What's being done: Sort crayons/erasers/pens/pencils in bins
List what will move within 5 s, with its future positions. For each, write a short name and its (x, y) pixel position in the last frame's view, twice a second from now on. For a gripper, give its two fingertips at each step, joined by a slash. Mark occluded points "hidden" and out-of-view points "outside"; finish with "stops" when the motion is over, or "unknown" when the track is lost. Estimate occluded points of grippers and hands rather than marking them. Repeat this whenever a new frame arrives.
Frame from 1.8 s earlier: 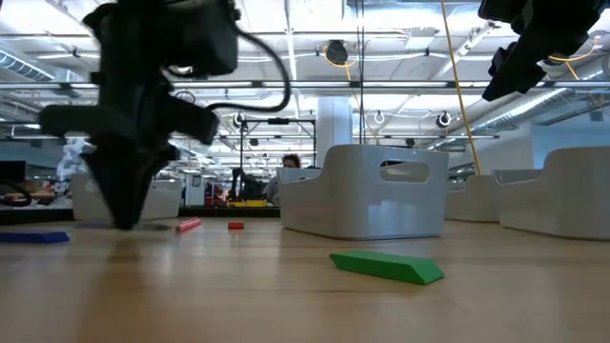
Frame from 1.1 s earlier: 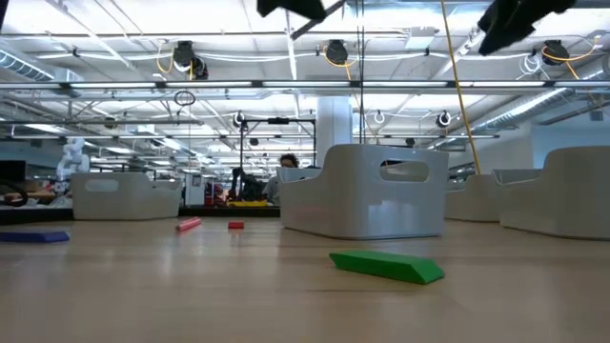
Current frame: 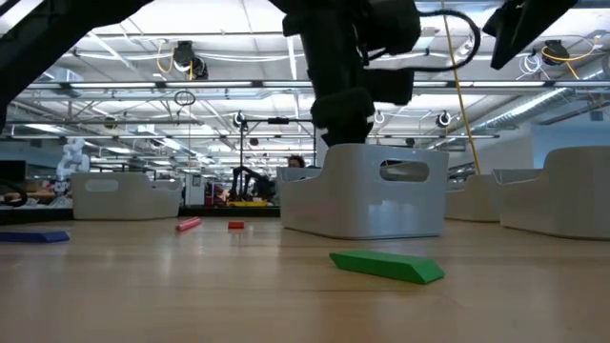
robot's left gripper: (362, 178)/(363, 179) (349, 167)/(352, 167) (301, 77)/(314, 72) (274, 155)/(300, 151) (284, 204)/(301, 202) (272, 210)/(289, 211) (295, 196)/(301, 193) (302, 204)/(302, 204) (296, 214)/(296, 214) (279, 209)/(279, 209) (282, 200)/(283, 201)
robot's right gripper: (514, 49)/(495, 67) (513, 54)/(498, 72) (478, 45)/(468, 61) (476, 93)/(467, 102) (407, 97)/(416, 113) (348, 77)/(360, 97) (343, 79)/(357, 98) (341, 76)/(352, 92) stops

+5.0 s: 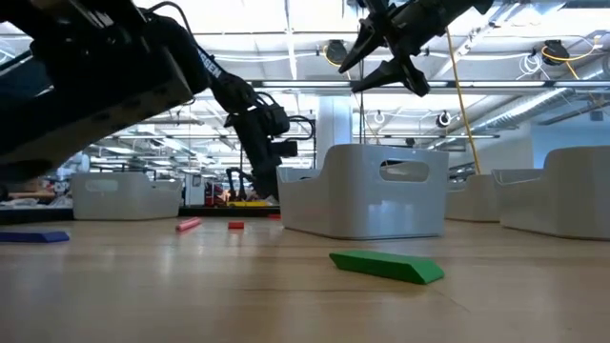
red crayon: (277, 216) (277, 216) (277, 216) (270, 206) (252, 179) hidden hidden hidden hidden hidden hidden
robot's left gripper: (282, 200)/(283, 201) (277, 215)/(277, 217) (272, 222)/(271, 223) (267, 213)/(267, 215) (248, 178)/(250, 178) (182, 146)/(187, 148) (137, 185)/(144, 188) (130, 191)/(139, 194) (137, 193)/(146, 195) (137, 198)/(148, 199) (132, 170)/(155, 174)
robot's right gripper: (341, 72)/(352, 89) (341, 69)/(352, 87) (344, 60)/(354, 78) (373, 51)/(380, 65) (385, 85)/(391, 92) (391, 97)/(393, 100) (402, 93)/(404, 96) (413, 87)/(415, 91) (417, 79)/(419, 84) (431, 73)/(432, 79) (433, 69)/(434, 74)

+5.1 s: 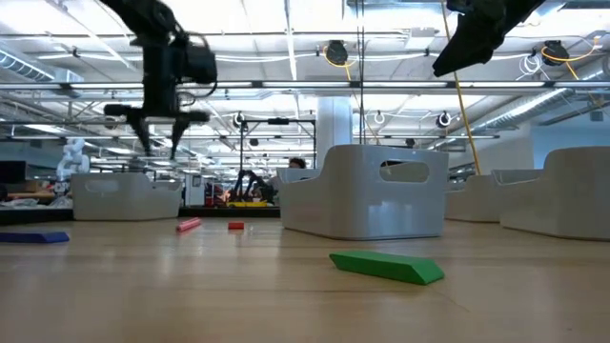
short red crayon piece: (235, 226) (235, 226) (235, 226) (235, 226) (226, 226) (189, 225) (193, 225) (195, 224) (186, 180) (153, 155) hidden
pink pen: (189, 224) (189, 224) (189, 224) (189, 224) (179, 224) (138, 223) stops
robot's left gripper: (145, 160)/(168, 161) (190, 154)/(218, 149) (222, 207)/(253, 200) (228, 213)/(256, 206) (218, 228)/(249, 224) (164, 218)/(197, 221) (181, 229)/(207, 229) (185, 231)/(194, 232) (202, 173)/(210, 172) (147, 149)/(154, 149) (120, 183)/(128, 184)
robot's right gripper: (433, 68)/(434, 74) (423, 61)/(425, 66) (450, 85)/(453, 92) (448, 81)/(448, 87) (443, 79)/(443, 85) (445, 80)/(445, 86) (452, 85)/(452, 91) (454, 86)/(454, 93) (445, 80)/(445, 86) (424, 93)/(425, 100) (400, 100)/(410, 108)

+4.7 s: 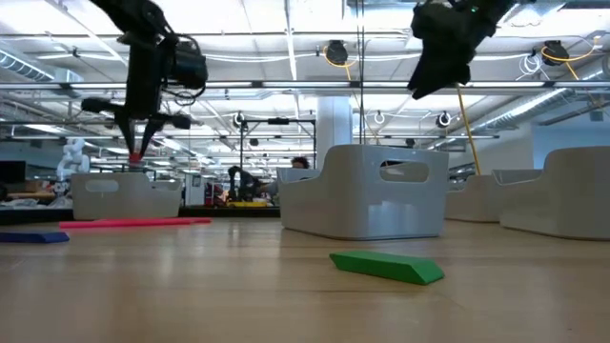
robot's left gripper: (134, 155)/(141, 156) (117, 198)/(125, 198) (110, 199)/(132, 201) (101, 198)/(132, 202) (98, 198)/(129, 203) (94, 199)/(124, 205) (94, 199)/(123, 205) (112, 178)/(140, 178) (195, 103)/(208, 80) (260, 3)/outside outside
robot's right gripper: (409, 89)/(414, 98) (394, 131)/(408, 137) (363, 153)/(379, 156) (387, 175)/(411, 177) (398, 210)/(424, 211) (397, 221)/(422, 223) (392, 221)/(411, 223) (397, 217)/(399, 217) (317, 77)/(318, 79) outside outside

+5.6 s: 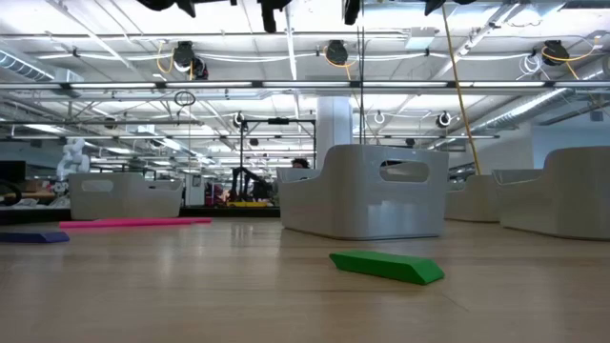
robot's left gripper: outside outside outside outside outside (325, 0)/outside (327, 7)/outside (327, 4)/(327, 1) (293, 55)/(294, 53) (139, 152)/(141, 152) (119, 199)/(121, 199)
robot's right gripper: outside outside outside outside outside outside outside outside outside outside/(342, 15) outside/(346, 18)

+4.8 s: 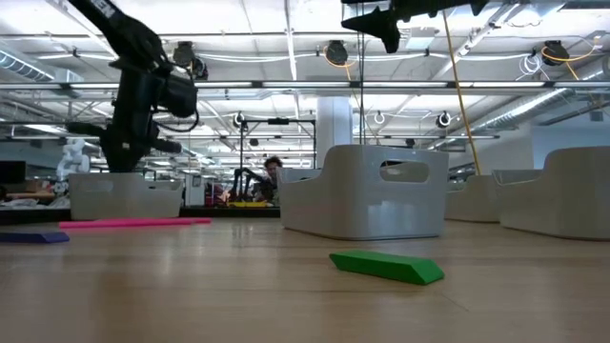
blue eraser: (31, 237) (31, 237) (31, 237) (31, 237) (31, 237) (31, 237) (31, 237) (31, 237) (35, 237) (41, 236) (50, 235)
robot's left gripper: (117, 184)/(119, 184) (108, 212)/(113, 213) (133, 166)/(151, 166) (159, 133)/(171, 126) (85, 193)/(37, 186) (55, 231)/(8, 232) (66, 220)/(43, 218) (69, 219)/(37, 216) (49, 237)/(14, 237) (67, 236)/(40, 237) (82, 241)/(66, 244)
robot's right gripper: outside/(342, 21) outside/(356, 13) outside/(367, 17) outside/(368, 21) outside/(394, 4) outside stops

